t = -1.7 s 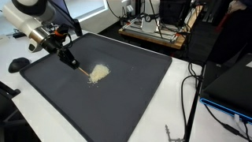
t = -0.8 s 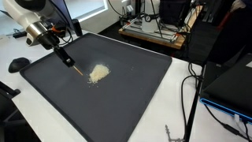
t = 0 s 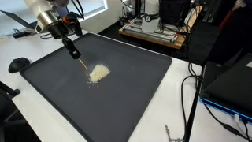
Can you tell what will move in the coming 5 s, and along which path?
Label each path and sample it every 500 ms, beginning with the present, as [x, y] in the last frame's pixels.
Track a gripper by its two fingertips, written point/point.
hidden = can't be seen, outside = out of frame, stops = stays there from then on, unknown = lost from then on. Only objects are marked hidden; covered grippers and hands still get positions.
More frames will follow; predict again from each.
wooden stick: [82, 63] [89, 63] [88, 62] [86, 61] [88, 62] [87, 59] [89, 56] [89, 54] [93, 53] [99, 57] [100, 62]
gripper: [79, 58]/[79, 58] [87, 58]/[87, 58] [88, 57]/[87, 57] [86, 56]/[85, 56] [89, 57]/[88, 57] [87, 53]/[87, 53] [88, 50]/[88, 50] [87, 47]/[88, 48] [90, 46]/[92, 47] [96, 51]/[98, 52] [98, 57]/[100, 58]

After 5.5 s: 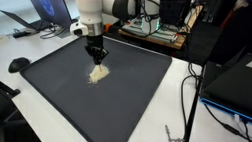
wooden stick: [100, 67] [100, 68] [101, 69] [101, 69] [99, 67] [100, 65] [102, 64] [104, 67] [103, 72] [100, 73] [96, 73]
gripper: [97, 63]/[99, 64] [97, 64]/[99, 65] [98, 65]/[100, 66] [99, 65]/[101, 66] [96, 63]/[98, 64] [98, 60]/[100, 61] [102, 59]/[104, 61] [105, 64]/[107, 65] [105, 71]/[106, 72] [104, 76]/[106, 78] [98, 75]/[100, 76]

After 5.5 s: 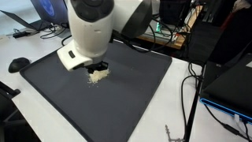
wooden stick: [93, 73] [89, 71] [84, 70] [83, 69] [85, 67] [89, 62] [93, 57] [97, 53] [97, 48] [99, 47] [101, 49]
gripper: [90, 69]/[92, 70] [86, 67]/[89, 67] [79, 65]/[81, 65] [77, 65]/[78, 65] [83, 63]/[83, 62] [89, 57]/[89, 56] [95, 53]/[94, 53] [98, 49]/[98, 48] [97, 42]/[97, 42] [99, 42]/[99, 42] [102, 45]/[104, 46]

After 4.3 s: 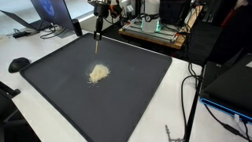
wooden stick: [97, 46] [102, 49] [100, 50] [96, 45] [100, 50] [101, 58] [98, 62] stops
gripper: [97, 41]/[97, 41] [101, 44]/[102, 44] [100, 45]/[102, 46] [92, 39]/[94, 40] [99, 42]/[101, 43] [99, 53]/[101, 54] [96, 58]/[98, 59] stops

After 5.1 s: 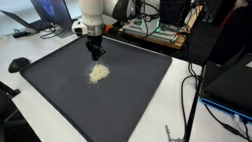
wooden stick: [97, 63] [96, 61] [96, 58] [100, 55] [104, 58] [106, 63] [103, 65] [101, 68] [99, 70] [100, 68] [96, 67]
gripper: [95, 59]/[97, 60] [93, 57]/[95, 58] [95, 53]/[97, 54] [101, 51]/[103, 52] [106, 54]/[107, 56] [108, 61]/[110, 63] [110, 67]/[112, 69] [105, 69]/[107, 70] [96, 65]/[98, 66] [96, 64]/[99, 65] [91, 62]/[94, 63]

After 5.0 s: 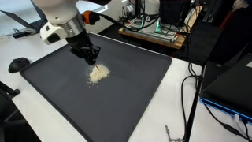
wooden stick: [96, 67] [91, 69] [87, 72] [81, 72] [82, 71] [85, 65] [88, 63] [91, 61] [92, 60] [92, 58] [93, 54]
gripper: [91, 62]/[94, 63] [86, 64]/[88, 64] [81, 68]/[83, 68] [76, 67]/[78, 67] [79, 67]/[80, 66] [84, 61]/[84, 60] [89, 57]/[89, 56] [92, 57]/[92, 56] [94, 56]/[93, 56] [94, 54]/[93, 54] [94, 49]/[93, 49]

